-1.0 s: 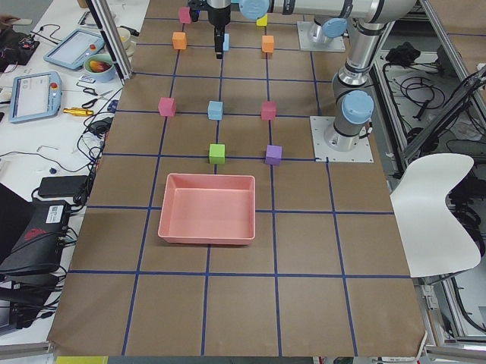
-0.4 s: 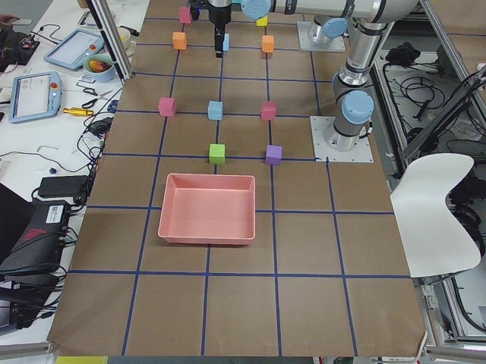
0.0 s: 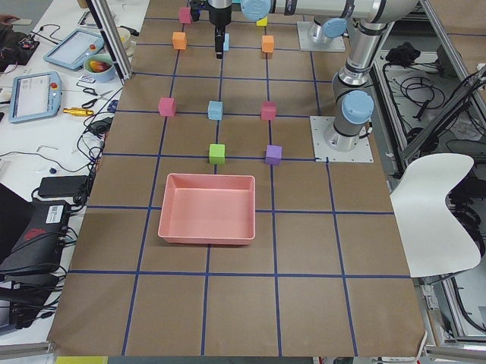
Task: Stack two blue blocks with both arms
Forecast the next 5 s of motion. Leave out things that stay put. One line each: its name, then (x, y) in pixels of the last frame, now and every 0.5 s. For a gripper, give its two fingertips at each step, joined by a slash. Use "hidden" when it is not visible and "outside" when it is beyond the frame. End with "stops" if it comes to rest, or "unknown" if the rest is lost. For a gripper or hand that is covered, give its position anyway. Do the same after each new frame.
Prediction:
light blue block: (215, 111) (215, 111) (215, 111) (215, 111) (215, 111) (215, 111) (215, 111) (215, 111) (215, 110) (206, 105) (198, 97)
light blue block: (223, 42) (223, 42) (223, 42) hidden (223, 42) hidden hidden hidden (188, 61) (182, 68) (177, 74)
right gripper: (219, 58)/(219, 51) (214, 68)/(214, 60) (207, 81)/(208, 72) (201, 99)/(202, 90) (200, 109)/(201, 100) (205, 111)/(205, 102) (209, 113)/(210, 104) (213, 114)/(214, 106) (213, 114)/(213, 105) (204, 108)/(205, 100) (195, 100)/(196, 92)
left gripper: outside outside outside (221, 37)/(221, 31) (221, 45)/(221, 38) (217, 46)/(218, 40) (213, 48)/(214, 41) (209, 50)/(210, 43) (188, 63)/(189, 57) (180, 72)/(181, 64) (176, 74)/(177, 66)

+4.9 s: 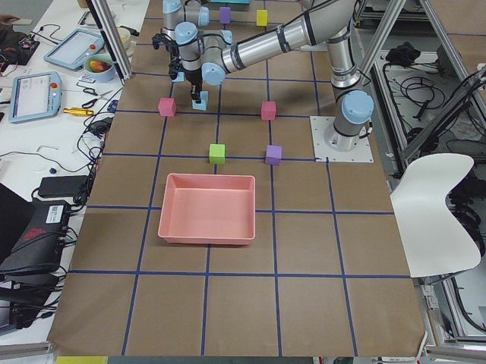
light blue block: (200, 100) (192, 87) (183, 75) (177, 64) stops
right gripper: (197, 103)/(198, 96) (189, 91)/(190, 83) (181, 78)/(182, 71) (174, 68)/(176, 60) (174, 66)/(175, 59) (173, 65)/(174, 58) (173, 65)/(174, 57) (173, 65)/(174, 57) (172, 63)/(173, 55) (178, 61)/(179, 53) (198, 60)/(198, 52)
left gripper: (175, 77)/(176, 70) (179, 63)/(180, 55) (183, 48)/(184, 41) (187, 36)/(188, 30) outside outside outside outside outside outside outside

